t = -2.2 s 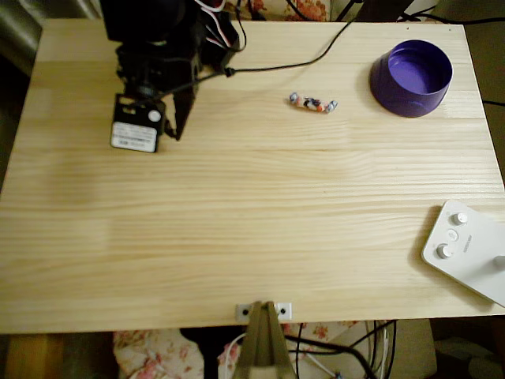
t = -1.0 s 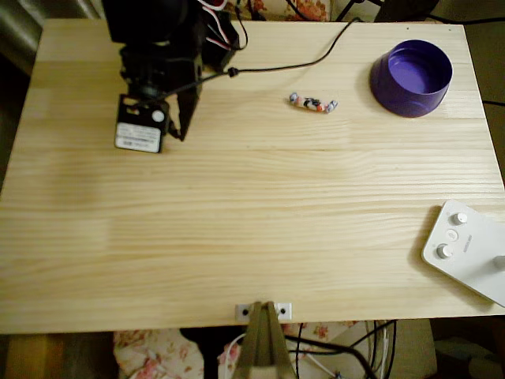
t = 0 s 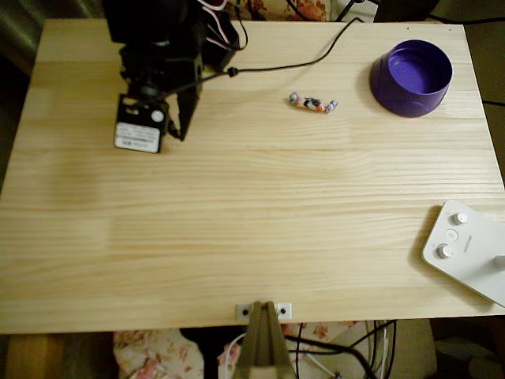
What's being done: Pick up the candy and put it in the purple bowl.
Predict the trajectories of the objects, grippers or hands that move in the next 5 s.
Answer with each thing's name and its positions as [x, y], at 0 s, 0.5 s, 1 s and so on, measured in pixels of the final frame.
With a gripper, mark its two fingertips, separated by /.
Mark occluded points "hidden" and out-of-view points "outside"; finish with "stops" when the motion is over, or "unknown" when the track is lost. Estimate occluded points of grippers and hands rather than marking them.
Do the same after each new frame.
gripper: [182, 139]/[181, 139] [183, 140]/[183, 140] [184, 139]/[184, 139] [182, 122]/[182, 122] [184, 109]/[184, 109] [218, 87]/[218, 87] [253, 63]/[253, 63] [277, 64]/[276, 64] [297, 69]/[291, 84] [309, 69]/[304, 87] [316, 81]/[310, 99]

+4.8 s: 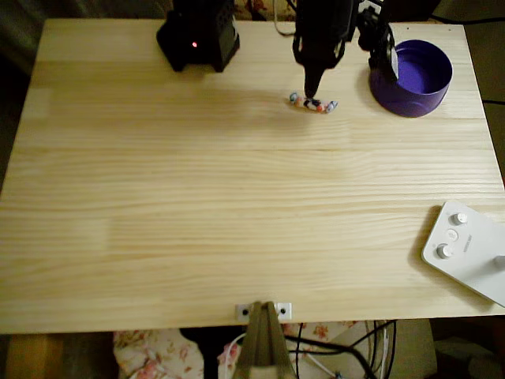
wrapped candy: [313, 103] [313, 103] [313, 103] [313, 104] [313, 105] [310, 105] [314, 91] [342, 54] [376, 18] [403, 14] [423, 27]
gripper: [314, 77]/[309, 94] [317, 86]/[310, 105] [312, 92]/[305, 110] [313, 97]/[306, 113] [312, 102]/[308, 110] [310, 102]/[306, 110] [304, 94]/[300, 102] [324, 65]/[320, 75] [377, 8]/[376, 20] [405, 7]/[405, 18] [426, 22]/[427, 32]

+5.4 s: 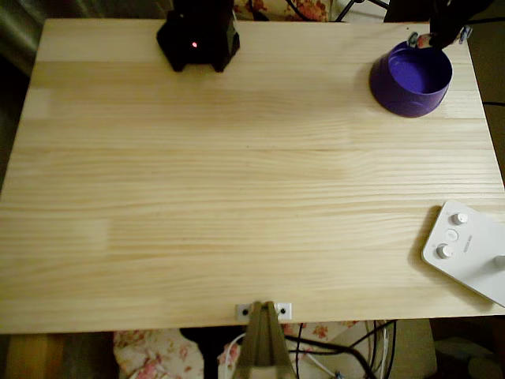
wrapped candy: [440, 38] [441, 38] [435, 47] [413, 77] stops
gripper: [446, 29]/[447, 40] [445, 29]/[446, 39] [444, 37]/[445, 47] [436, 38]/[437, 57] [436, 51]/[436, 60] [395, 63]/[393, 69] [294, 97]/[293, 98] [224, 109]/[223, 109] [168, 118]/[168, 118] [161, 139]/[161, 139] [169, 140]/[169, 140]

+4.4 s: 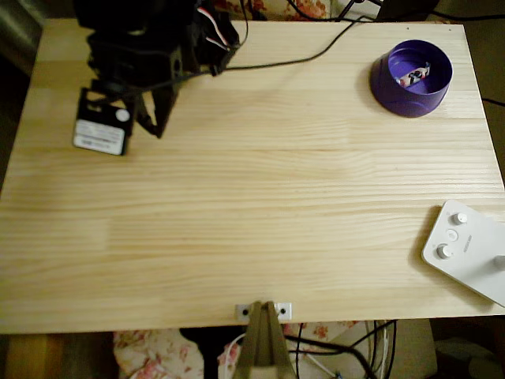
gripper: [159, 137]/[159, 137] [167, 140]/[167, 140] [171, 141]/[171, 141] [200, 140]/[200, 140] stops

